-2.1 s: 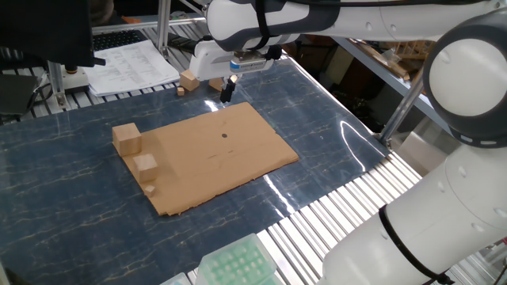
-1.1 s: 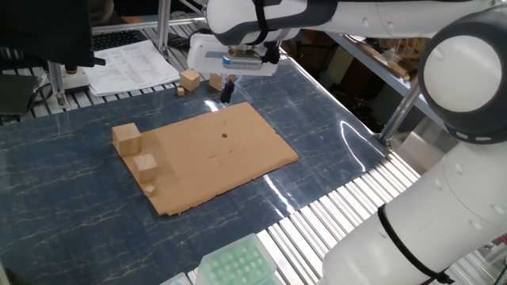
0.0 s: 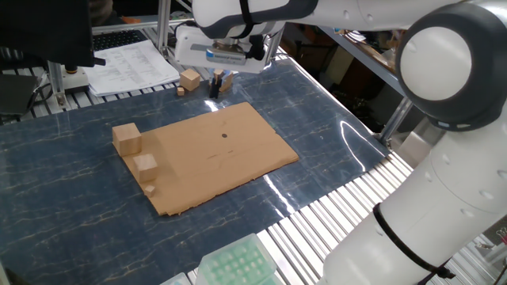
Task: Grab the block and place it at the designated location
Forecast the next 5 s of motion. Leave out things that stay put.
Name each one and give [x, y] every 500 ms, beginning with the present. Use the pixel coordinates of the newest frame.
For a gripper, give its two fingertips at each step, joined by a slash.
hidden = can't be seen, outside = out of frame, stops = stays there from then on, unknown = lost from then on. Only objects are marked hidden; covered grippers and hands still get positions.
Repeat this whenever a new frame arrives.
gripper: [213, 97]/[213, 97] [213, 98]/[213, 98] [214, 98]/[214, 98] [212, 99]/[212, 99] [203, 101]/[203, 101] [186, 107]/[186, 107] [168, 107]/[168, 107] [160, 107]/[160, 107] [155, 106]/[155, 106] stops

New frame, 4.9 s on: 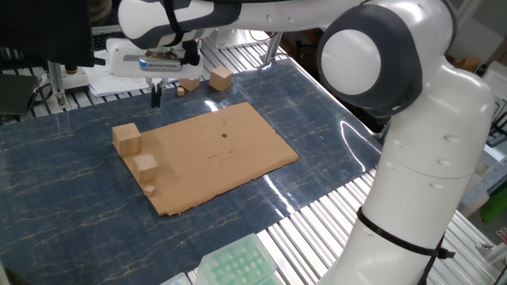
gripper: [156, 107]/[156, 107] [155, 107]/[155, 107] [142, 106]/[142, 106] [137, 111]/[137, 111] [131, 117]/[131, 117] [128, 120]/[128, 120] [126, 123]/[126, 123] [126, 125]/[126, 125] stops

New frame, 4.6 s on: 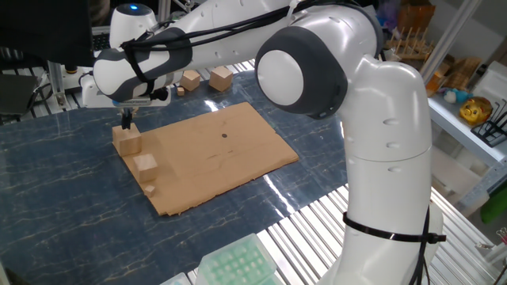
gripper: [125, 128]/[125, 128] [125, 128]/[125, 128] [125, 128]/[125, 128] [125, 128]/[125, 128] [136, 127]/[114, 129] [141, 131]/[109, 134] [142, 133]/[110, 136] [142, 133]/[110, 136] [142, 133]/[110, 136] [136, 133]/[116, 135] [137, 124]/[116, 125]

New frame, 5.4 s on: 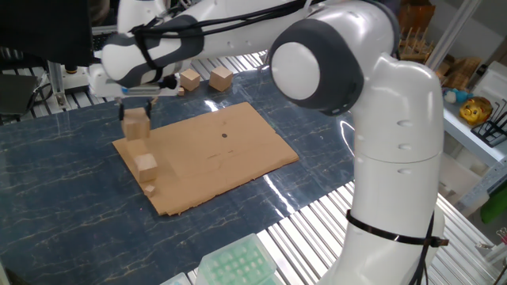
large wooden cube: [135, 123] [150, 121] [161, 121] [162, 122] [163, 122] [164, 122] [167, 121] [179, 119] [196, 116] [208, 115] [213, 115]
gripper: [145, 118]/[124, 119] [159, 115]/[139, 117] [171, 116]/[151, 117] [172, 117]/[152, 117] [172, 117]/[153, 116] [173, 118]/[153, 115] [177, 116]/[158, 115] [187, 115]/[168, 114] [205, 112]/[187, 112] [222, 109]/[206, 110] [226, 109]/[210, 111]

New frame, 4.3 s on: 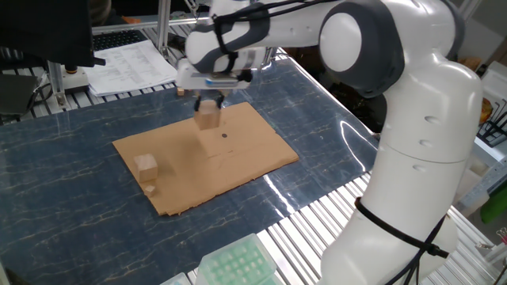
large wooden cube: [207, 115] [211, 115] [215, 115] [219, 115] [223, 117] [230, 123] [229, 125] stops
gripper: [214, 110]/[197, 111] [226, 109]/[210, 110] [226, 109]/[210, 111] [227, 110]/[210, 111] [229, 111]/[212, 111] [238, 118]/[222, 118] [236, 120]/[220, 120] stops

